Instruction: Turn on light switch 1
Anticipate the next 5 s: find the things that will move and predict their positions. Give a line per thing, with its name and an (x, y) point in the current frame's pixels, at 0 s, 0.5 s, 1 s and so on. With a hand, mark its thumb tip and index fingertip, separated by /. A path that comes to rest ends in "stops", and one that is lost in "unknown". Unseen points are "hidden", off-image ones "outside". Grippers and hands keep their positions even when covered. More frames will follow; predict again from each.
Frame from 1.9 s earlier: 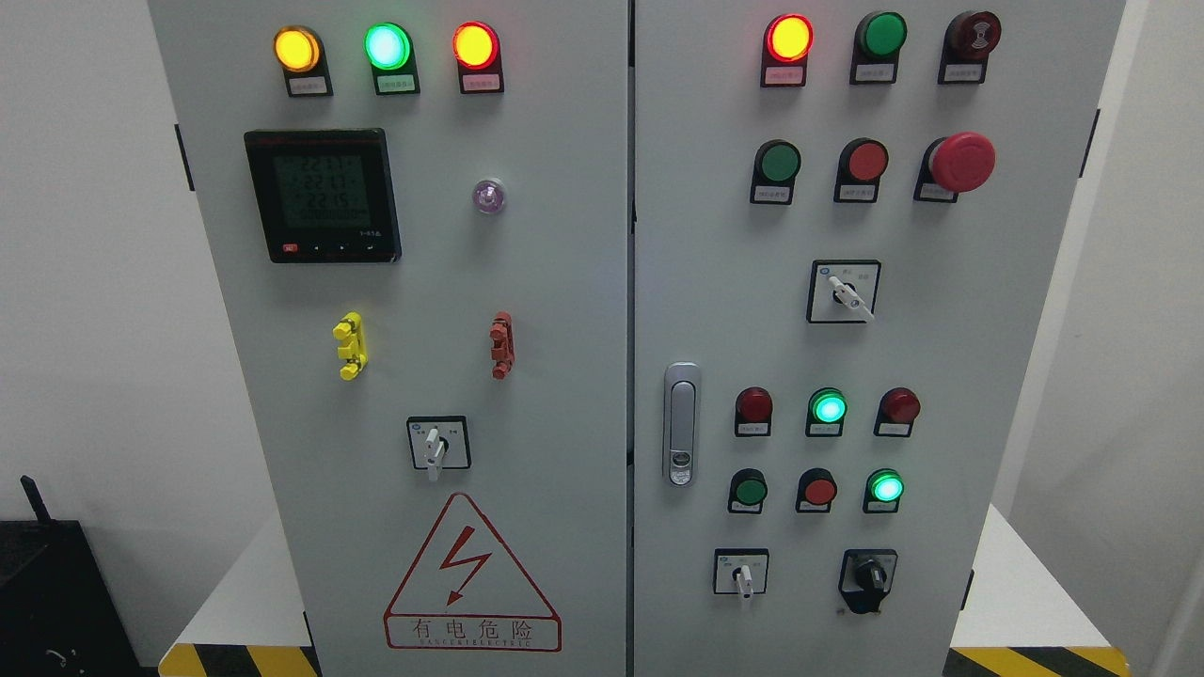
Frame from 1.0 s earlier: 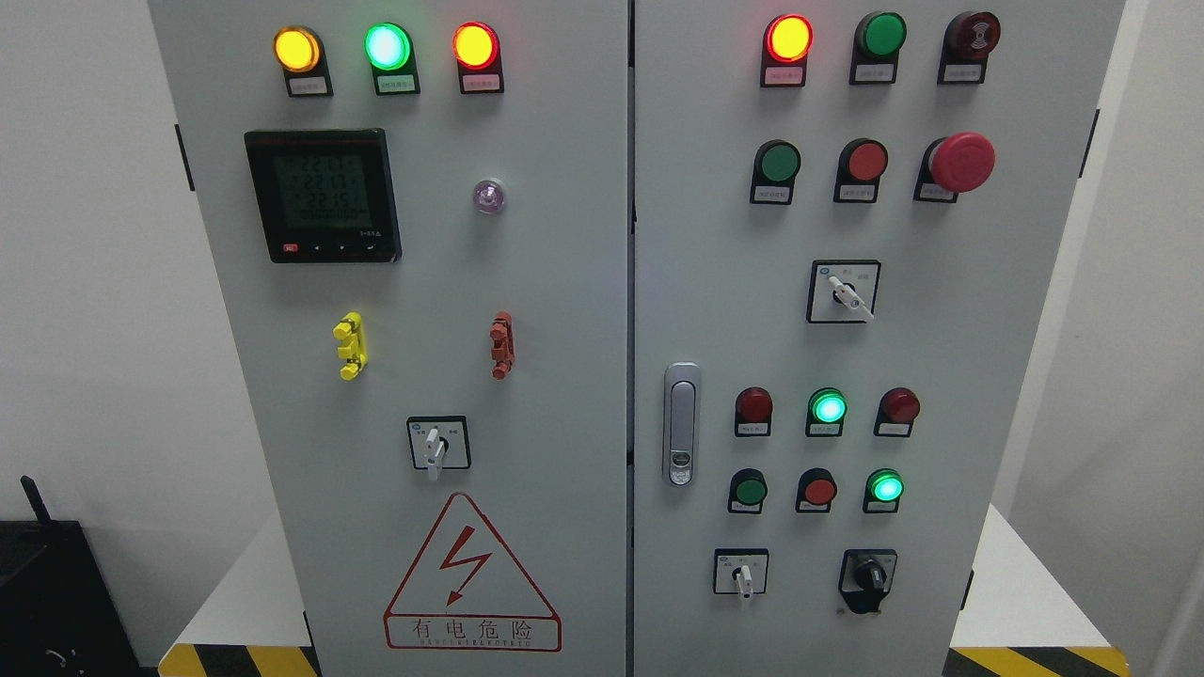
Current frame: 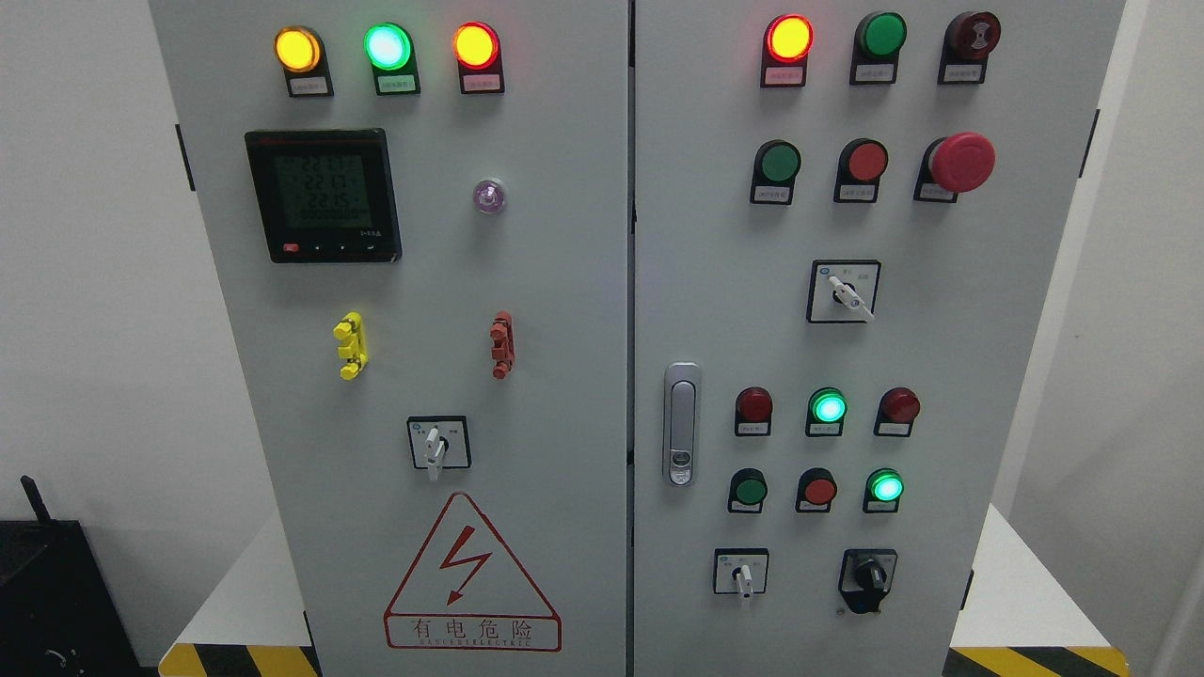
dark grey robot hand: outside outside outside outside (339, 600)/(333, 581) (363, 574)/(357, 562) (378, 536)/(363, 536) (418, 510)/(395, 513) (434, 492)/(407, 498) (444, 478)/(415, 485) (444, 468)/(418, 476)

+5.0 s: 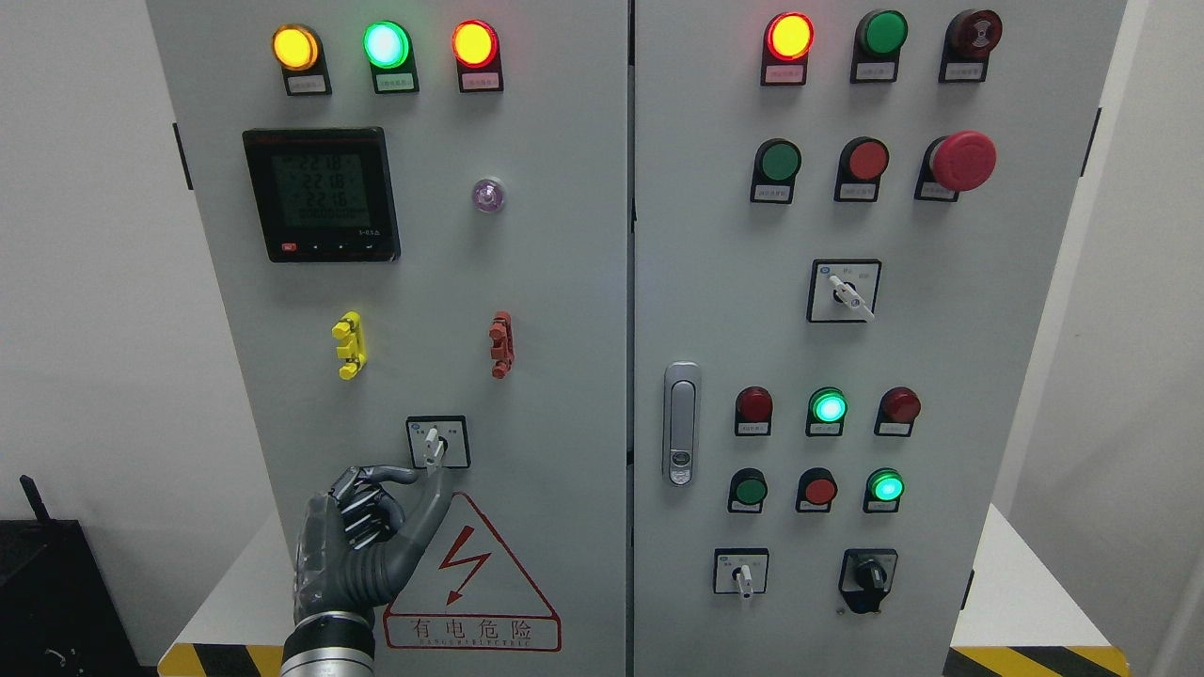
dark grey robot hand: (444, 468)/(418, 476) (448, 462)/(420, 471) (453, 456)/(423, 466) (446, 451)/(421, 464) (443, 451)/(419, 464) (443, 452)/(420, 466) (446, 450)/(423, 464) stops

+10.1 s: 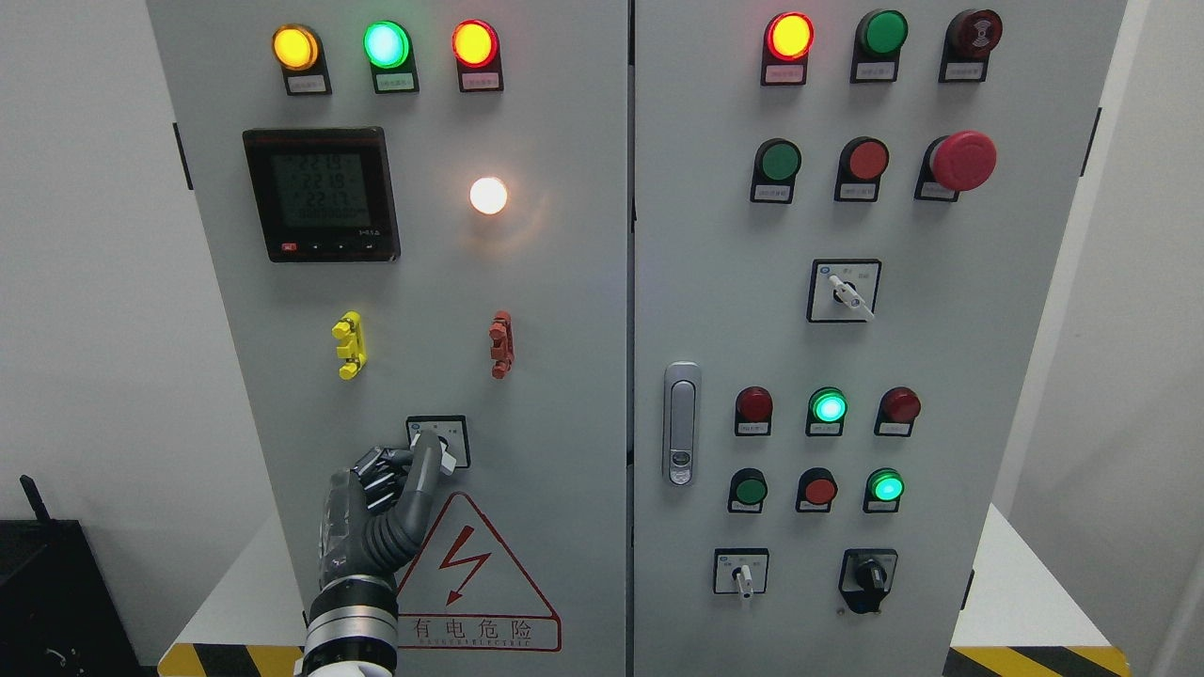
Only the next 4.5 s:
dark grey robot hand: (427, 434)/(414, 455) (435, 434)/(418, 457) (436, 436)/(419, 461) (438, 438)/(418, 463) (437, 462)/(415, 489) outside outside outside outside outside

